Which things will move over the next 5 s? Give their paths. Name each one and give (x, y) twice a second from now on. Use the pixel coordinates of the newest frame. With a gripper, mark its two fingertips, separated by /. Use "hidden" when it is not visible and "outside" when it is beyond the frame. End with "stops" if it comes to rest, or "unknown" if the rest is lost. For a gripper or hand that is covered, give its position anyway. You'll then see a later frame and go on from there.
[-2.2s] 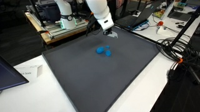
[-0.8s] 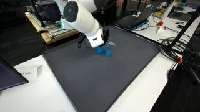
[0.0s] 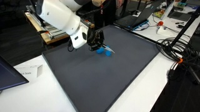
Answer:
white dough scraper: (108, 49) (106, 53) (101, 52) (95, 48) (93, 44) (94, 38) (96, 33) (100, 26) (101, 29) (100, 37) (100, 41)
gripper: (104, 47)/(104, 47) (104, 52)/(104, 51) (100, 50)/(100, 50) (94, 47)/(95, 46) (93, 42)/(93, 41) (94, 38)/(94, 38) (96, 29)/(96, 29) (100, 24)/(100, 24) (101, 27)/(101, 27) (101, 35)/(101, 35) (100, 40)/(100, 40)

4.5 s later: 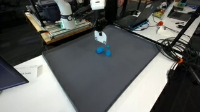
white dough scraper: (100, 37) (100, 42) (100, 44) (99, 45) (97, 46) (97, 48) (96, 49) (95, 49) (95, 49) (96, 47) (97, 43)
gripper: (101, 36)/(101, 35) (100, 40)/(101, 40) (101, 42)/(101, 42) (99, 43)/(100, 43) (98, 45)/(98, 45) (97, 46)/(97, 46) (96, 48)/(96, 47) (96, 48)/(96, 48) (95, 48)/(96, 48) (97, 45)/(97, 45) (97, 40)/(98, 40)

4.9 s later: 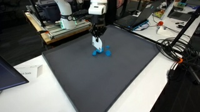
white dough scraper: (97, 44) (96, 40) (94, 36) (95, 41) (96, 44) (97, 45) (98, 45) (100, 46) (101, 47) (104, 48) (105, 50)
gripper: (97, 42)/(98, 42) (98, 36)/(98, 36) (95, 34)/(96, 35) (97, 40)/(97, 40) (97, 42)/(98, 42) (99, 44)/(99, 44) (101, 44)/(101, 44) (102, 45)/(102, 46) (103, 46)/(103, 46) (106, 46)/(106, 46) (106, 50)/(106, 50)

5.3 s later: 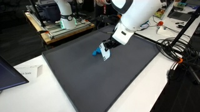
white dough scraper: (105, 51) (106, 51) (106, 53) (105, 55) (104, 51) (104, 47) (104, 46) (104, 45) (103, 44) (101, 44) (99, 43)
gripper: (105, 51)/(106, 51) (105, 51)/(106, 51) (105, 53)/(106, 53) (103, 54)/(103, 54) (101, 49)/(101, 49) (101, 45)/(102, 44) (101, 42)/(101, 42) (101, 42)/(102, 42) (101, 43)/(101, 42) (100, 42)/(100, 41) (98, 41)/(98, 41)

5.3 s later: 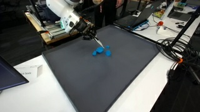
white dough scraper: (99, 42) (99, 41) (98, 38) (96, 37) (93, 38) (92, 40) (92, 42) (91, 43) (89, 43) (88, 44) (87, 45)
gripper: (97, 41)/(98, 40) (97, 39)/(97, 38) (97, 36)/(97, 36) (95, 36)/(96, 35) (93, 37)/(93, 37) (94, 39)/(94, 39) (91, 40)/(91, 40) (91, 41)/(91, 41) (90, 42)/(91, 42) (90, 43)/(90, 42) (86, 43)/(87, 43)

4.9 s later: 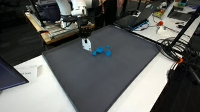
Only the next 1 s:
white dough scraper: (87, 45) (88, 44) (92, 42)
gripper: (87, 43)/(87, 43) (88, 42)/(89, 42) (92, 40)/(92, 40)

